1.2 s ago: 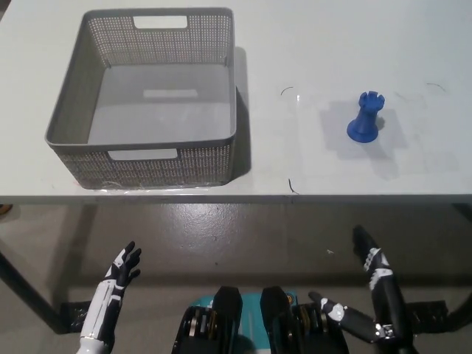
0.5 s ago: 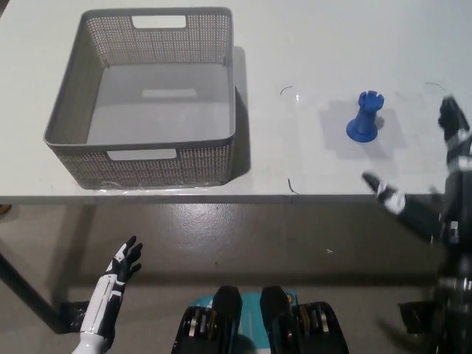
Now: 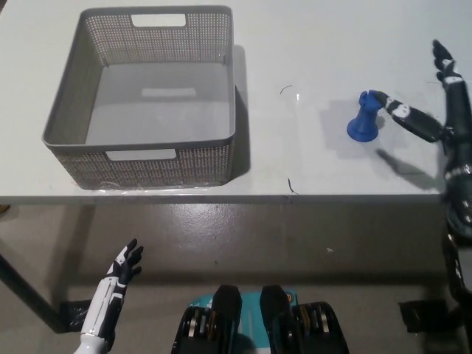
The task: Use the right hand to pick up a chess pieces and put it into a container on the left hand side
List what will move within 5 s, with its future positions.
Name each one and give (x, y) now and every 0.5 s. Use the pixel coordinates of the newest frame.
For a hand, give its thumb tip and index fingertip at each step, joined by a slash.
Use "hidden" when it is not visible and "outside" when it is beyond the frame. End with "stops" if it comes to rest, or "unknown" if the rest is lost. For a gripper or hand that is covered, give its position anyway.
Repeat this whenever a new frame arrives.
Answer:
blue rook chess piece: (366, 118) (366, 118) (366, 118) (366, 118) (367, 117) (375, 123) (373, 114) (337, 61) (256, 22) (174, 47) (180, 83)
left robot hand: (117, 263)/(135, 240) (117, 263)/(136, 240) (118, 262)/(136, 240) (119, 260)/(137, 238) (121, 254)/(140, 232) (122, 249)/(142, 226) (122, 246)/(142, 224) (122, 246)/(142, 224) (123, 247)/(143, 225) (126, 247)/(147, 226) (130, 248)/(151, 227)
right robot hand: (375, 94)/(436, 41) (352, 102)/(399, 61) (346, 115)/(391, 78) (343, 118)/(387, 83) (346, 114)/(381, 82) (362, 109)/(376, 91) (362, 86)/(363, 72) (325, 34)/(327, 20) (237, 0)/(241, 0) (150, 14)/(147, 4) (137, 56)/(139, 20)

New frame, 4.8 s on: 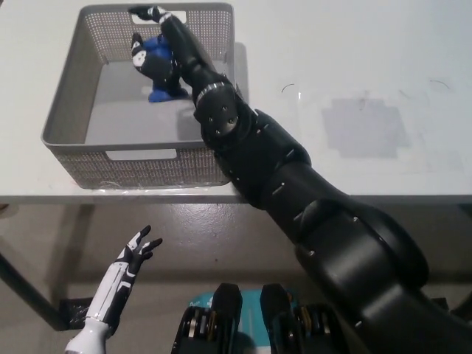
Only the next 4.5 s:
blue rook chess piece: (163, 70) (206, 103) stops
left robot hand: (128, 248)/(149, 227) (133, 248)/(154, 228) (133, 247)/(154, 227) (133, 248)/(154, 227) (131, 257)/(153, 236) (130, 277)/(151, 256) (124, 283)/(143, 261) (118, 281)/(138, 258) (115, 278)/(134, 255) (111, 276)/(131, 253)
right robot hand: (136, 34)/(130, 10) (138, 88)/(153, 34) (153, 39)/(189, 8) (209, 46)/(252, 0) (287, 121)/(333, 48) (341, 224)/(394, 150) (347, 287)/(397, 225) (336, 295)/(381, 237) (331, 290)/(373, 230) (330, 287)/(370, 225)

